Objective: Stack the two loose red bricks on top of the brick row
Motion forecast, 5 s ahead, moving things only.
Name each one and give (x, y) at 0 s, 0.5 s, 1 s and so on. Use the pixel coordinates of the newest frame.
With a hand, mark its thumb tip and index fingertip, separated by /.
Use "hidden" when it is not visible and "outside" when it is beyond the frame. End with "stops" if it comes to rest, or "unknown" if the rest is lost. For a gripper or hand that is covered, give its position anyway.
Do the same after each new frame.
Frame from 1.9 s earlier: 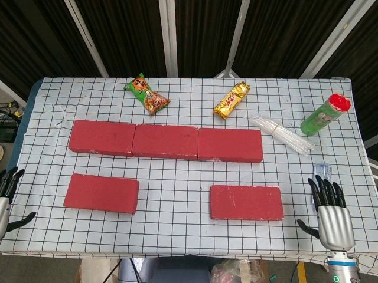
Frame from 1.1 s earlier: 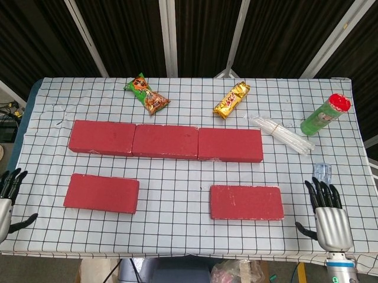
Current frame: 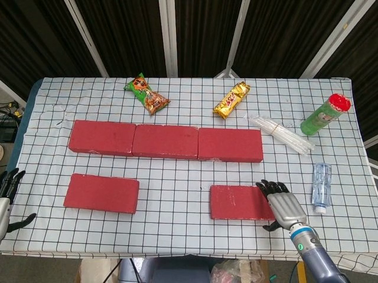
red brick: (246, 203) (246, 203) (246, 203) (246, 202) (247, 198) (245, 177) (226, 150) (206, 142) (196, 138) stops
left robot hand: (35, 214)/(25, 171) (32, 213)/(20, 170) (31, 212)/(18, 169) (31, 211)/(18, 169) (32, 212)/(19, 169) (32, 210)/(19, 168) (29, 207)/(16, 165) (25, 205)/(10, 163) (23, 204)/(6, 162) (21, 204)/(3, 162) (20, 203)/(1, 162)
right robot hand: (263, 227)/(256, 183) (253, 222)/(246, 179) (248, 221)/(242, 180) (248, 220)/(241, 180) (249, 216)/(243, 180) (246, 196)/(243, 158) (229, 168)/(226, 131) (208, 157)/(205, 123) (199, 153)/(196, 119) stops

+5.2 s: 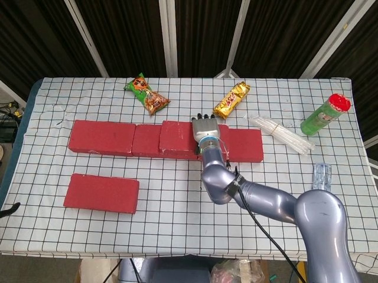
red brick: (102, 193) (102, 193) (102, 193) (102, 193) (102, 193) (102, 193) (103, 193) (104, 191) (103, 181) (96, 153) (98, 123)
left robot hand: (20, 203)/(1, 162) (21, 204)/(4, 162) (35, 208)/(22, 165) (60, 215)/(59, 172) (74, 215)/(81, 172) (88, 213)/(97, 172) (91, 209)/(100, 171) (94, 207)/(104, 170) (93, 197)/(101, 162) (83, 169)/(91, 133) (84, 137)/(92, 103)
right robot hand: (197, 153)/(193, 119) (206, 155)/(202, 115) (252, 166)/(253, 121) (302, 192)/(314, 145) (311, 218)/(325, 174) (311, 224)/(325, 181) (310, 224)/(325, 181) (310, 224)/(325, 181) (310, 224)/(324, 181) (312, 222)/(326, 181) (314, 219)/(330, 180)

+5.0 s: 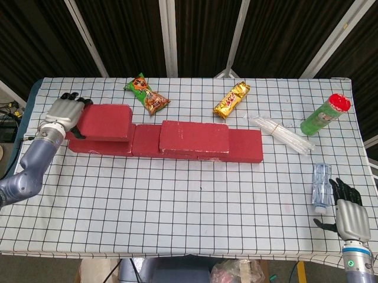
red brick: (98, 123) (111, 124) (121, 128) (125, 131) (127, 134) stops
left robot hand: (84, 137)/(92, 103) (100, 137)/(109, 106) (110, 141)/(119, 109) (115, 143)/(123, 112) (117, 145)/(126, 115) (118, 146)/(127, 116) stops
right robot hand: (314, 219)/(330, 180) (318, 219)/(335, 179) (319, 218)/(337, 179) (320, 218)/(338, 178) stops

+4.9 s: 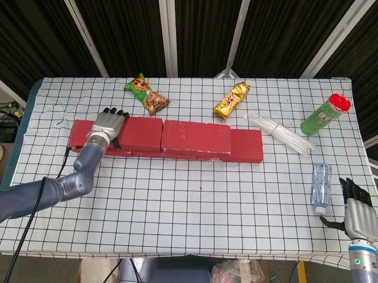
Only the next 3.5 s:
left robot hand: (120, 149)/(129, 115) (113, 146)/(122, 111) (86, 156)/(95, 121) (78, 161)/(88, 126) (83, 164)/(93, 130) (86, 165)/(95, 131) (85, 166)/(94, 133) (80, 169)/(88, 136)

